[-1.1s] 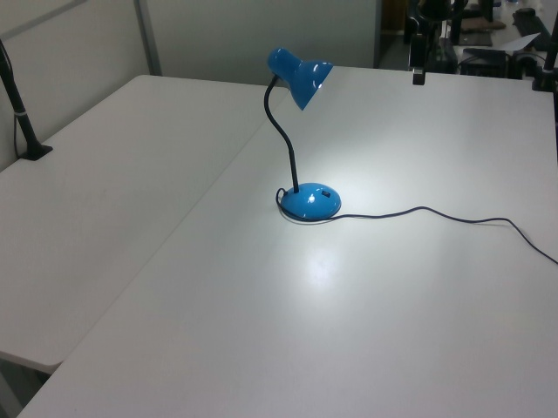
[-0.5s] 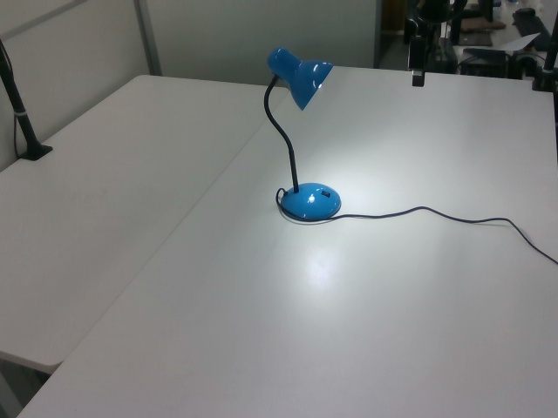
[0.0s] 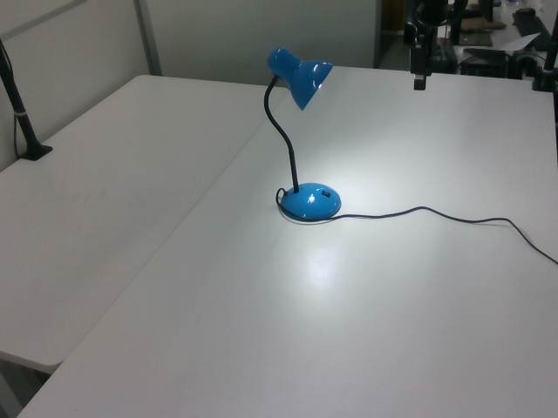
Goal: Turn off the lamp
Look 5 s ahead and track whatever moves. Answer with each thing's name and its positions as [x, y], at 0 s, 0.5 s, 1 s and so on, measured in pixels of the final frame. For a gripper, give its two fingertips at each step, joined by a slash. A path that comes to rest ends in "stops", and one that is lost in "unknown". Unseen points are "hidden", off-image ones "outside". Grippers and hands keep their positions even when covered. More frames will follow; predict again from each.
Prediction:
gripper: [426, 75]/[420, 89] [419, 89]/[419, 89] [418, 86]/[418, 87] [407, 83]/[407, 84] [385, 113]/[385, 113] [370, 137]/[369, 137] [359, 148]/[359, 148] [349, 156]/[349, 156] [340, 168]/[340, 168] [335, 182]/[334, 182] [327, 194]/[327, 194]

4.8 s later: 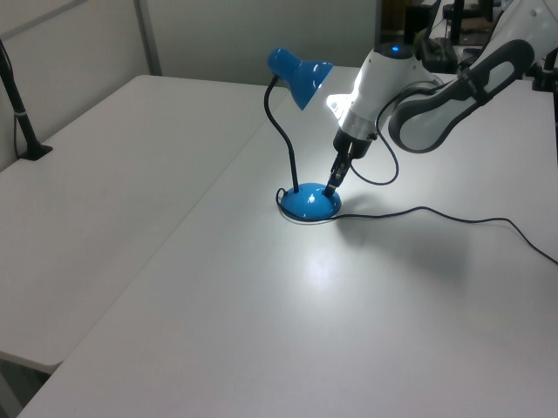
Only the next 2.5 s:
gripper: [329, 192]/[329, 192] [328, 194]/[328, 195] [351, 192]/[351, 193] [388, 133]/[388, 136] [414, 71]/[406, 90] [417, 61]/[409, 82]

